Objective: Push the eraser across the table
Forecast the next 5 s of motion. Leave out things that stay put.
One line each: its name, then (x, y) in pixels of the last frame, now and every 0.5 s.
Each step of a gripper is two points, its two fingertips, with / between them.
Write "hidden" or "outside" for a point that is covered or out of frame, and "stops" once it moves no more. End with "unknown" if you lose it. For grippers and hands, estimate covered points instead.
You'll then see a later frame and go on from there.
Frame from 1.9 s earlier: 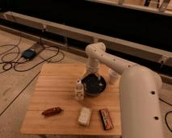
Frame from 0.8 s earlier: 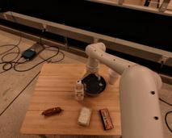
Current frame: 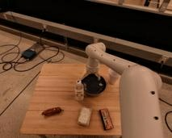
robot's right gripper: (97, 81)/(82, 82) (97, 81)/(82, 82) (97, 81)/(82, 82) (97, 77)/(81, 79) (102, 74)/(85, 76) (111, 77)/(93, 79) (117, 88)/(98, 90) (120, 106)/(100, 108) (121, 120)/(101, 123) (121, 126)/(101, 129) (119, 126)/(99, 130)

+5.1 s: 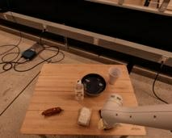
eraser with orange and black label: (106, 119) (106, 119) hidden hidden hidden (106, 119) (107, 119) (109, 118) (113, 117) (117, 116) (123, 117)
robot's right gripper: (119, 127)/(99, 131) (119, 128)/(99, 132) (117, 128)/(98, 133) (117, 128)/(98, 133) (117, 128)/(99, 133) (117, 124)/(99, 130) (121, 120)/(102, 125) (124, 115)/(106, 120) (128, 111)/(110, 115) (133, 110)/(115, 114) (139, 112)/(120, 115)

